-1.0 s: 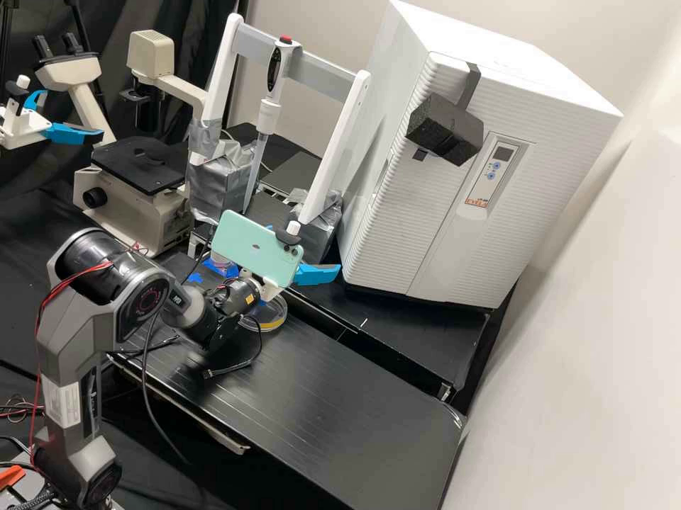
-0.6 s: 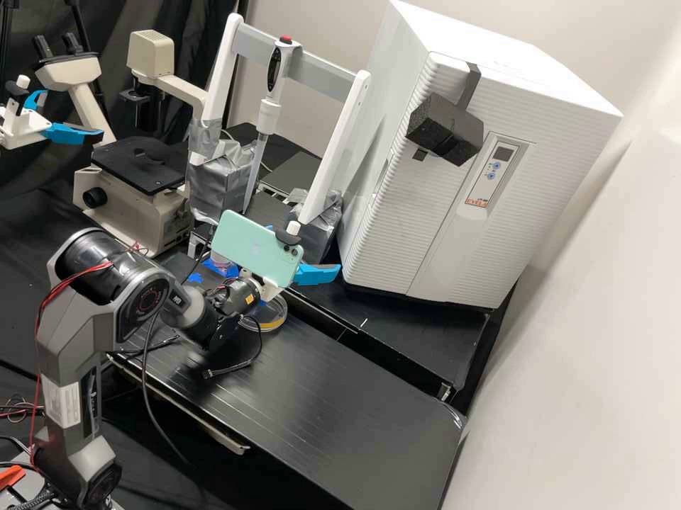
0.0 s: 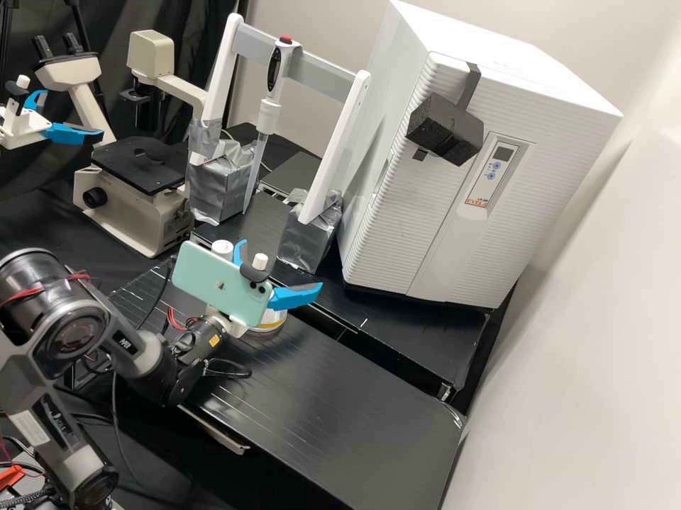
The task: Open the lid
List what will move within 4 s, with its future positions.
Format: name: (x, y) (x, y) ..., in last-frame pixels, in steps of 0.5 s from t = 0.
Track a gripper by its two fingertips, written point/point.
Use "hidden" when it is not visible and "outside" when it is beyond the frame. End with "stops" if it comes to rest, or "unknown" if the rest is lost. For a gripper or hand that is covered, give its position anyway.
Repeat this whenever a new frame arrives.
clear petri dish lid with blue tape: (262, 305) (262, 305) (262, 305) (262, 305) (261, 297) (269, 295) (301, 322) (320, 343) (324, 346)
robot's right gripper: (327, 290)/(274, 256) (313, 318)/(260, 284) (308, 314)/(271, 290) (307, 316)/(271, 292) (307, 311)/(269, 286) (314, 311)/(277, 283) (349, 349)/(317, 313) (364, 368)/(333, 332) (372, 381)/(328, 331)

